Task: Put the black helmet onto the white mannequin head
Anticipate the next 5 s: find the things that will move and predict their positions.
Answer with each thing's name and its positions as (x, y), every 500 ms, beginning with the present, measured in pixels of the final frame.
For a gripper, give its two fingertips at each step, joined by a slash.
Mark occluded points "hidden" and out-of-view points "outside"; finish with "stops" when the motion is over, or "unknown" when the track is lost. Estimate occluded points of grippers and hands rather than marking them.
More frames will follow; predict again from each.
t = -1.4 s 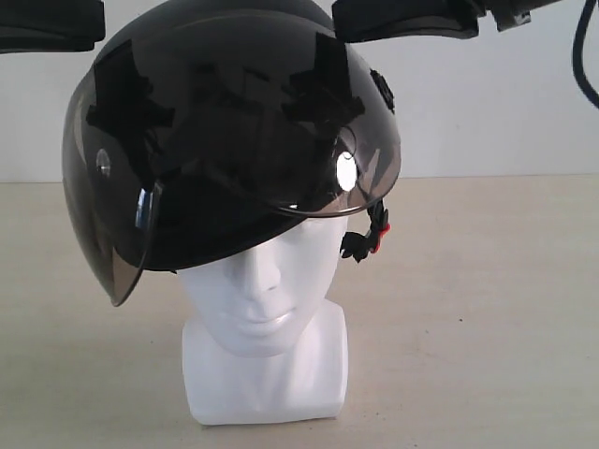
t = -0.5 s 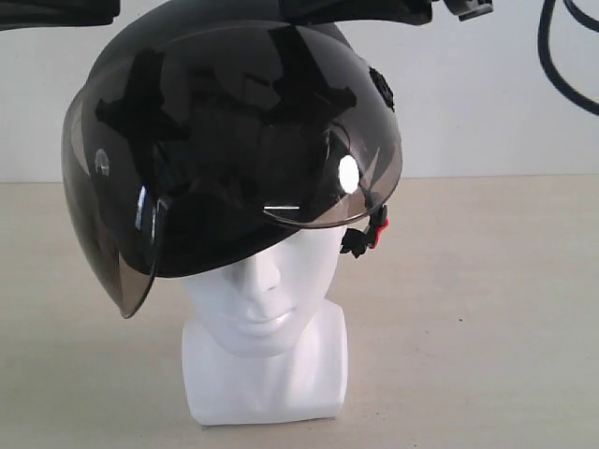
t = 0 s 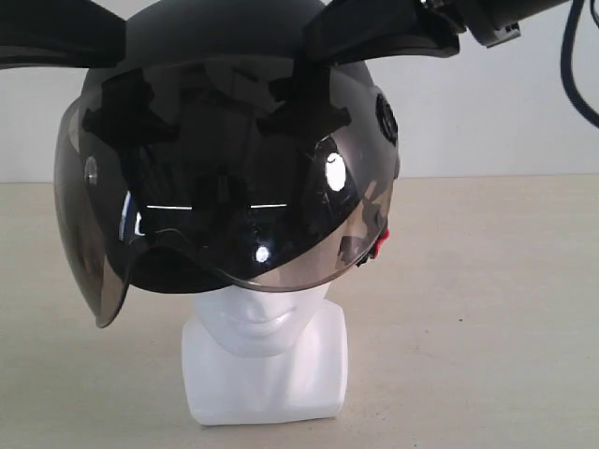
black helmet with tinted visor: (226, 155) (228, 161) (230, 167) (231, 173) (236, 174) (245, 175) stops
robot's left gripper: (96, 18)/(99, 15) (110, 44)/(112, 41) (125, 66)/(128, 63) (126, 146)/(128, 144) (129, 231)/(131, 230) (84, 164)/(86, 162) (59, 115)/(61, 113) outside (61, 22)/(65, 21) (103, 61)/(107, 60) (109, 90)/(113, 89)
robot's right gripper: (303, 55)/(304, 55) (310, 87)/(310, 87) (311, 110)/(311, 111) (319, 155)/(319, 156) (341, 255)/(341, 255) (362, 264)/(363, 264) (377, 217)/(394, 215) (466, 161)/(499, 163) (427, 188)/(454, 196) (404, 164)/(404, 165) (393, 140)/(393, 140)

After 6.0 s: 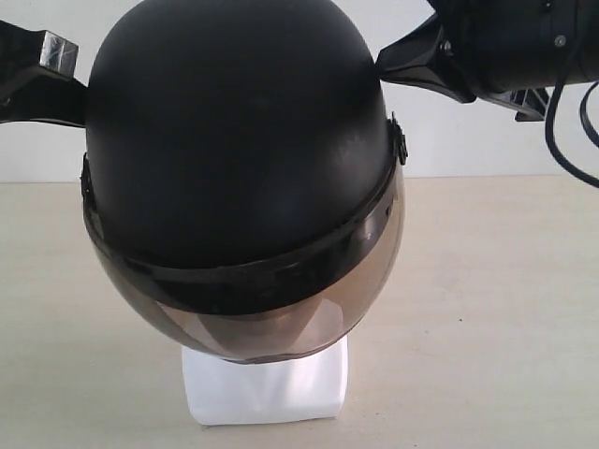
robot's left gripper: (105, 111)/(108, 110) (129, 88)/(132, 87) (133, 74)/(135, 73) (136, 82)/(139, 81) (136, 91)/(139, 90) (131, 91)/(134, 90) (123, 94)/(126, 94) (105, 71)/(108, 70) (43, 60)/(46, 59) outside outside
robot's right gripper: (368, 67)/(369, 68) (375, 120)/(376, 120) (376, 129)/(376, 129) (380, 121)/(380, 121) (386, 108)/(386, 109) (385, 108)/(385, 108) (386, 85)/(387, 85) (383, 79)/(384, 80) (380, 79)/(381, 79) (444, 29)/(445, 30) outside

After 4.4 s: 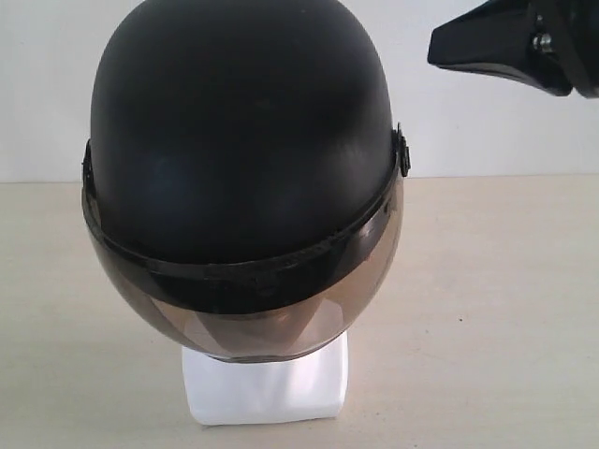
robot's right gripper: (428, 41)/(428, 41) (569, 48)/(569, 48) outside stops

